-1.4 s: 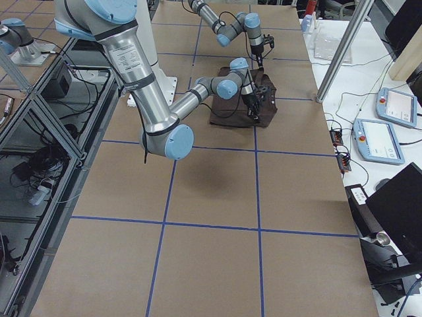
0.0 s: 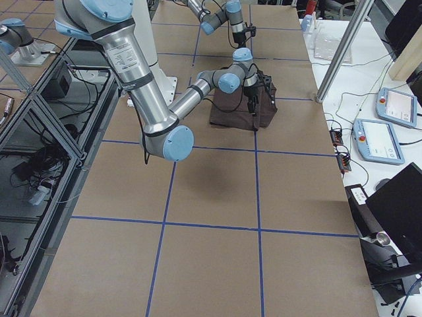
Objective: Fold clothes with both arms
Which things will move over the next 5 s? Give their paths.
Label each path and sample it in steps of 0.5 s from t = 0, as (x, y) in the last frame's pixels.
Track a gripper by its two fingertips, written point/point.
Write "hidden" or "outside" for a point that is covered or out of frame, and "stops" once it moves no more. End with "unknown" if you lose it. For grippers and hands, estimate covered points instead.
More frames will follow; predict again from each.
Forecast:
dark brown shirt: (243, 100) (243, 100) (243, 100) (243, 99) (244, 96) (245, 93) (255, 90) (264, 86) stops
robot's left gripper: (244, 58)/(242, 64) (232, 64)/(231, 68) (227, 68)/(226, 72) (223, 71)/(223, 74) (223, 73)/(223, 73) (244, 63)/(244, 63) (272, 62)/(272, 62) (280, 56)/(280, 59) (275, 50)/(272, 57) stops
robot's right gripper: (257, 104)/(255, 116) (257, 103)/(255, 115) (257, 103)/(255, 115) (257, 104)/(255, 116) (257, 104)/(255, 116) (257, 104)/(255, 116) (257, 104)/(255, 116) (254, 101)/(252, 113) (254, 94)/(252, 105) (259, 98)/(258, 105) (261, 100)/(260, 106)

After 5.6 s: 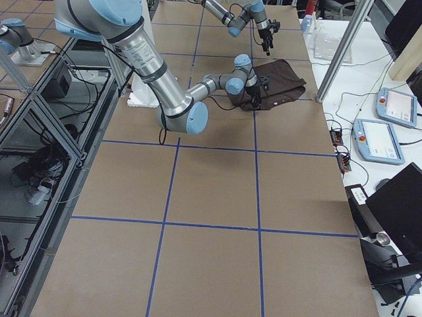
dark brown shirt: (266, 86) (266, 86) (265, 86) (259, 93) (254, 100) (249, 104) (245, 106) (242, 108) stops
robot's right gripper: (260, 104)/(259, 110) (259, 105)/(258, 111) (259, 107)/(259, 108) (257, 106)/(257, 106) (236, 115)/(236, 115) (220, 124)/(220, 125) (216, 114)/(215, 122) (204, 109)/(205, 120) (201, 113)/(202, 116) stops

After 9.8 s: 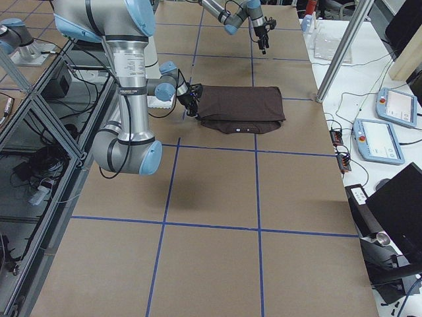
robot's left gripper: (267, 50)/(263, 56) (267, 50)/(263, 56) (267, 50)/(264, 55) (266, 50)/(263, 55) (247, 57)/(245, 60) (216, 70)/(218, 71) (201, 84)/(204, 85) (200, 87)/(203, 88) stops
robot's right gripper: (199, 119)/(199, 119) (193, 123)/(193, 123) (195, 112)/(193, 117) (208, 102)/(207, 114) (212, 99)/(210, 113) (211, 101)/(208, 116) stops

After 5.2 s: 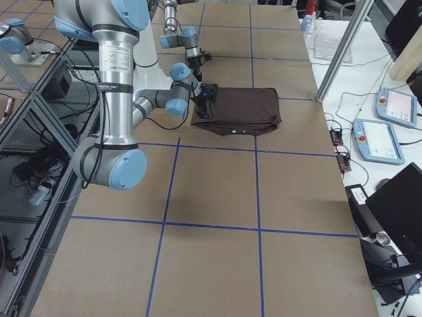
robot's right gripper: (212, 102)/(208, 117) (214, 105)/(209, 119) (218, 107)/(213, 118) (219, 112)/(213, 123) (212, 115)/(207, 125) (208, 117)/(203, 126) (205, 120)/(200, 127) (205, 120)/(200, 128) (204, 122)/(202, 125) (203, 122)/(203, 122) (204, 122)/(200, 129)

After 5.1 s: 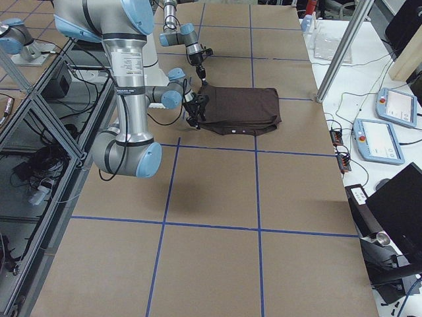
dark brown shirt: (237, 110) (237, 110) (237, 110) (237, 110) (237, 110) (237, 110) (235, 108) (234, 106) (232, 104) (225, 101) (218, 99)
robot's left gripper: (204, 86)/(204, 86) (204, 86)/(204, 86) (204, 86)/(204, 86) (204, 86)/(204, 86) (204, 85)/(205, 85) (204, 85)/(205, 85) (204, 84)/(204, 84) (202, 80)/(202, 80) (199, 72)/(199, 72) (192, 51)/(193, 51) (191, 51)/(191, 51)
robot's right gripper: (204, 121)/(199, 129) (203, 118)/(196, 129) (202, 118)/(196, 128) (201, 119)/(196, 128) (201, 120)/(197, 126) (200, 123)/(199, 124) (201, 123)/(201, 123) (201, 115)/(201, 115) (199, 101)/(199, 101) (191, 87)/(191, 87) (189, 84)/(189, 85)

